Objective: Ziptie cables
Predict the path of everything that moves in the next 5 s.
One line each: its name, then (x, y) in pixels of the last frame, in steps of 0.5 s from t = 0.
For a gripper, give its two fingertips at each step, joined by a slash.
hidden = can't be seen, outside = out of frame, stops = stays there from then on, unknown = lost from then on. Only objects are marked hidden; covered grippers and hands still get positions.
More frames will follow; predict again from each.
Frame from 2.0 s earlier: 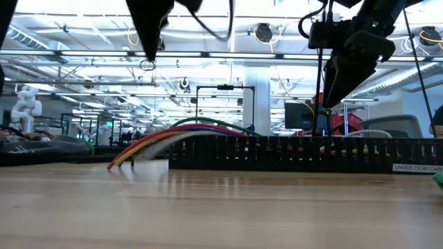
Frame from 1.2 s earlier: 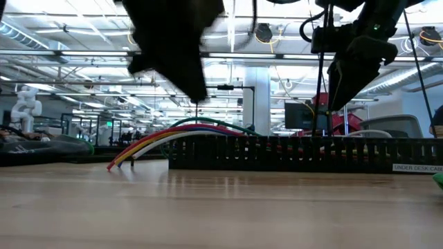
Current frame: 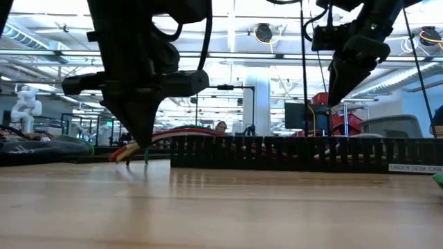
black slotted cable tray: (319, 154) (318, 154) (318, 154) (318, 154) (318, 154) (307, 154) (304, 154) (314, 154) (319, 154) stops
bundle of coloured cables: (282, 152) (282, 155) (282, 155) (282, 155) (282, 155) (273, 155) stops
black zip tie: (305, 87) (298, 96) (298, 98) (298, 100) (298, 99) (288, 98) (286, 99) (295, 92) (299, 89) (298, 91) (296, 94)
robot's left gripper: (145, 143)/(145, 143) (166, 110)/(166, 110) (165, 105)/(165, 105) (163, 105)/(163, 105) (163, 105)/(163, 105) (163, 105)/(163, 105) (154, 104)/(154, 104) (179, 107)/(180, 107) (158, 87)/(160, 85) (145, 158)/(145, 158) (134, 137)/(134, 137)
robot's right gripper: (330, 105)/(330, 105) (329, 96)/(329, 96) (410, 125)/(410, 125) (433, 137)/(415, 139) (388, 150)/(378, 149) (371, 176)/(367, 172) (374, 175)/(374, 174) (380, 176)/(380, 176) (388, 178)/(388, 178) stops

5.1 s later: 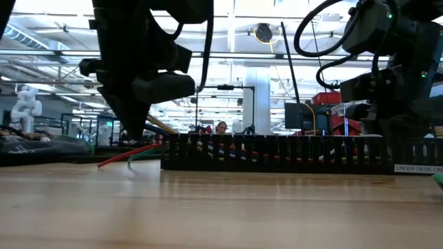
robot's left gripper: (135, 136)/(135, 137) (73, 161)/(73, 162) (114, 63)/(114, 63) (182, 122)/(182, 122) (148, 145)/(148, 145) (120, 163)/(120, 163) (146, 133)/(146, 133) (156, 89)/(156, 89) (183, 139)/(183, 139) (145, 149)/(145, 149) (146, 145)/(146, 145)

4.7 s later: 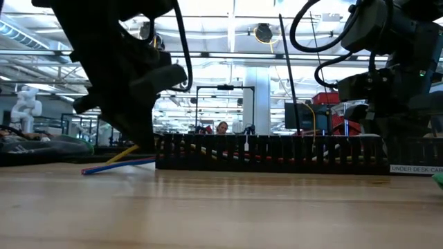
robot's left gripper: (150, 151)/(150, 151) (155, 127)/(155, 127) (152, 124)/(152, 124) (59, 125)/(59, 125) (157, 83)/(157, 83) (130, 159)/(130, 159) (141, 99)/(141, 99) (152, 151)/(152, 151) (152, 127)/(152, 127) (164, 111)/(164, 111) (181, 30)/(181, 30)

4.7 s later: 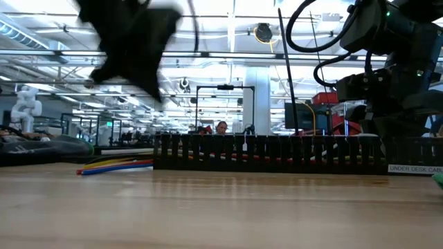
black slotted cable tray: (311, 154) (325, 155) (339, 155) (342, 155) (342, 155) (342, 155) (342, 155) (341, 155) (341, 155) (341, 155) (323, 154)
bundle of coloured cables: (262, 158) (278, 158) (293, 158) (296, 158) (296, 158) (296, 158) (296, 158) (296, 158) (296, 158) (296, 158) (278, 158)
black zip tie: (291, 87) (304, 86) (317, 85) (319, 84) (319, 84) (318, 83) (318, 83) (318, 83) (318, 83) (307, 83) (283, 86)
robot's left gripper: (160, 109)/(160, 109) (177, 22)/(178, 22) (160, 34)/(162, 33) (149, 34)/(151, 34) (173, 75)/(174, 75) (209, 115)/(209, 115) (194, 117)/(194, 117) (166, 70)/(166, 70) (153, 39)/(153, 39) (146, 48)/(146, 48) (142, 52)/(142, 52)
robot's right gripper: (382, 178)/(382, 178) (390, 179)/(386, 177) (395, 151)/(377, 147) (403, 88)/(388, 85) outside outside outside (368, 134)/(368, 134) (329, 104)/(326, 105) (343, 145)/(330, 142) (321, 171)/(314, 167)

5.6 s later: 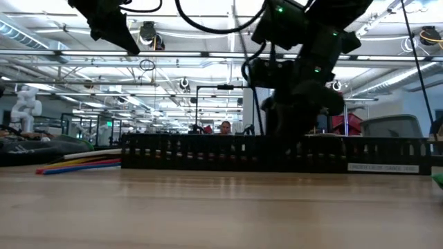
black slotted cable tray: (275, 154) (244, 153) (247, 153) (250, 153) stops
bundle of coloured cables: (226, 157) (190, 156) (195, 156) (199, 156) (204, 156) stops
black zip tie: (253, 83) (228, 83) (233, 83) (239, 82) (244, 82) stops
robot's left gripper: (138, 54)/(138, 54) (138, 55)/(138, 55) (132, 60)/(132, 60) (144, 56)/(144, 56) (161, 61)/(161, 61) (167, 113)/(167, 113) (171, 143)/(171, 143) (178, 158)/(178, 158) (228, 151)/(228, 151) (241, 97)/(241, 97) (181, 65)/(181, 65)
robot's right gripper: (271, 157)/(267, 155) (235, 148)/(234, 147) (281, 132)/(276, 129) (275, 85)/(279, 85) (236, 105)/(237, 104) (227, 68)/(227, 68) (236, 39)/(236, 39) (241, 30)/(241, 30) (255, 21)/(255, 21) (287, 39)/(287, 39) (271, 104)/(271, 105)

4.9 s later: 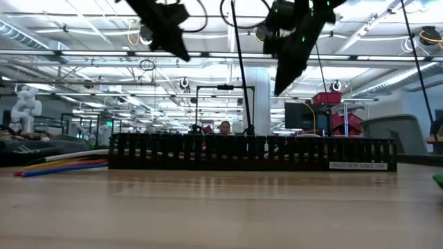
long black tray cover: hidden hidden hidden hidden hidden (247, 128) (244, 112) (236, 99) stops
robot's left gripper: (189, 61)/(189, 61) (173, 80)/(173, 80) (175, 79)/(175, 79) (176, 77)/(176, 77) (179, 74)/(179, 74) (190, 63)/(190, 63) (186, 48)/(188, 36) (190, 68)/(194, 57) (196, 97)/(197, 84) (200, 105)/(199, 96) (200, 123)/(198, 114)
robot's right gripper: (276, 93)/(276, 94) (264, 139)/(268, 140) (267, 169)/(269, 168) (275, 175)/(275, 175) (316, 144)/(316, 144) (328, 102)/(328, 102) (316, 72)/(316, 72) (301, 45)/(301, 45) stops

